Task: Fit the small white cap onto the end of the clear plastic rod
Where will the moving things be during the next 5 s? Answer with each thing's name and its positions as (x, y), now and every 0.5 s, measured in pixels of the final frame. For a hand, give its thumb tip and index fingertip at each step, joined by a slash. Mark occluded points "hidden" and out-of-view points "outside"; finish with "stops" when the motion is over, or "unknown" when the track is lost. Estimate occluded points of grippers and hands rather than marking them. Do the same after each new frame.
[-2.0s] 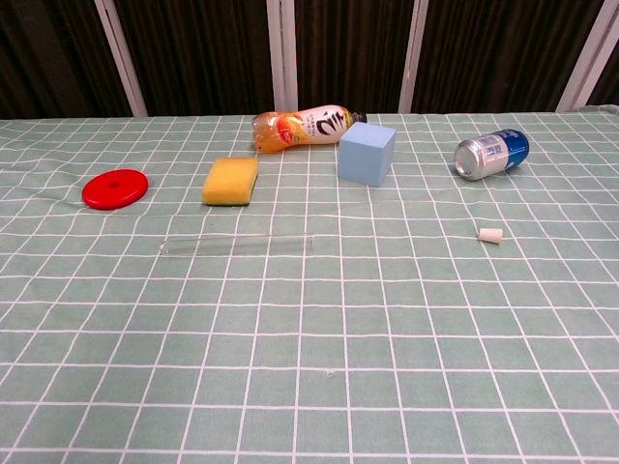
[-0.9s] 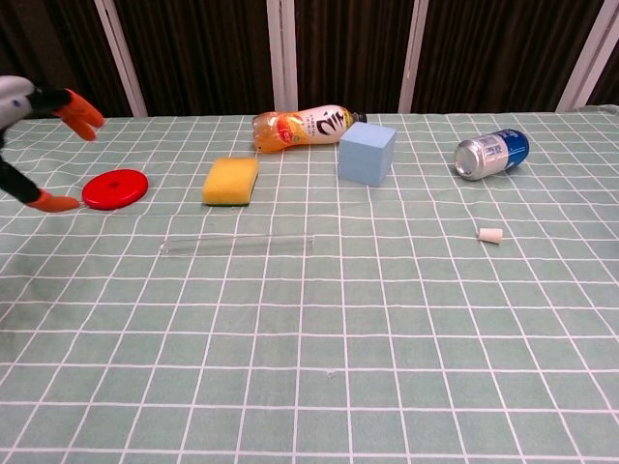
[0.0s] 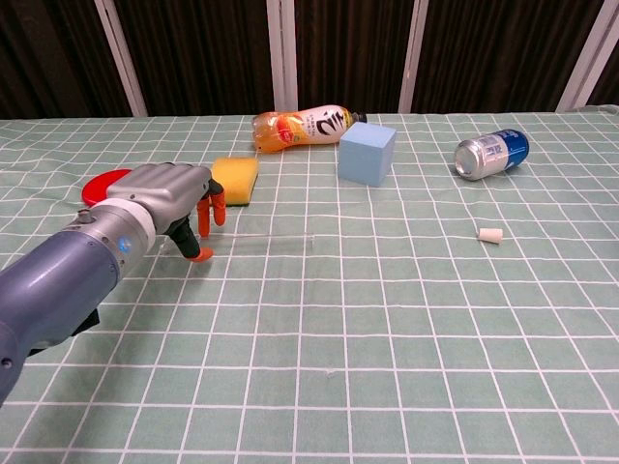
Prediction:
clear plastic tube: (237, 246) (237, 246) (237, 245) (256, 199) (245, 140) (227, 95) (225, 91) (227, 94) stops
left robot hand: (212, 253)/(205, 236) (218, 260)/(208, 245) (219, 254)/(208, 246) (229, 209)/(222, 203) (219, 152)/(213, 147) (204, 109)/(199, 104) (200, 104)/(196, 99) (203, 106)/(198, 101) stops
right robot hand: outside outside outside outside outside (509, 226)/(493, 189) (473, 236)/(465, 208) (478, 237)/(474, 214) (485, 238)/(482, 217) (494, 239)/(494, 219) (494, 238)/(494, 222)

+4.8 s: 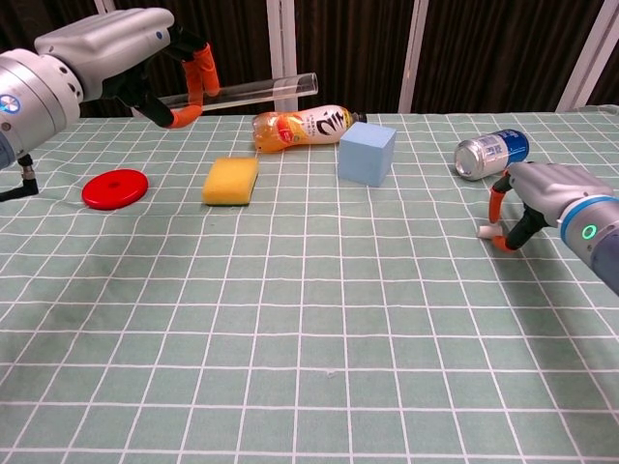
clear plastic tube: (224, 97) (224, 98) (242, 116) (262, 139) (286, 171) (284, 171) (281, 172) (283, 174) (287, 176) (289, 176) (293, 177)
small white cap: (490, 232) (491, 229) (477, 198) (457, 162) (418, 115) (399, 117) (389, 121) (389, 124) (388, 128) (383, 134) (378, 137)
left robot hand: (200, 109)/(195, 104) (200, 111)/(195, 106) (213, 131)/(208, 126) (231, 155)/(226, 150) (263, 188)/(256, 184) (263, 190)/(254, 186) (261, 191)/(251, 188) (263, 193)/(253, 190) (266, 195)/(256, 192) (268, 195)/(258, 193) (270, 198)/(261, 195)
right robot hand: (493, 240)/(493, 221) (495, 236)/(496, 222) (481, 205)/(481, 191) (462, 169)/(460, 154) (427, 123)/(420, 105) (408, 124)/(400, 106) (398, 128)/(390, 110) (397, 131)/(391, 113) (396, 135)/(390, 117) (391, 141)/(385, 123) (387, 144)/(380, 126)

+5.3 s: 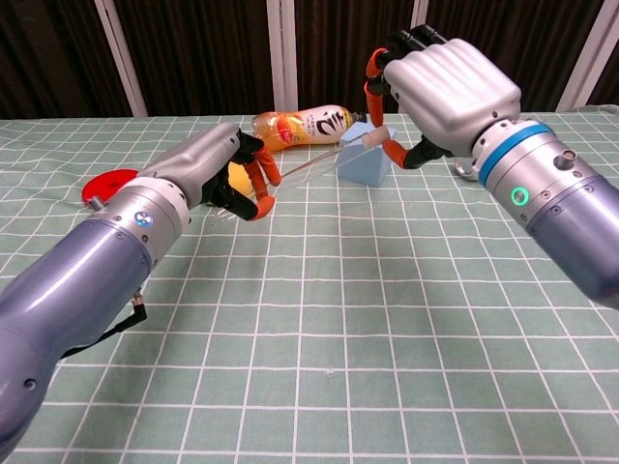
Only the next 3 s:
clear plastic tube: (295, 177) (299, 177) (302, 177) (301, 171) (284, 181) (265, 222) (257, 255)
small white cap: (376, 137) (374, 138) (375, 135) (381, 136) (365, 154) (346, 211) (337, 252)
left robot hand: (273, 198)/(263, 195) (277, 199)/(266, 196) (281, 199)/(271, 197) (280, 191)/(270, 189) (261, 198)/(252, 194) (241, 234)/(235, 229) (235, 261)/(228, 255)
right robot hand: (385, 144)/(378, 127) (383, 145)/(375, 128) (381, 143)/(371, 127) (385, 146)/(345, 59) (414, 134)/(378, 45) (439, 119)/(405, 27) (446, 114)/(412, 19)

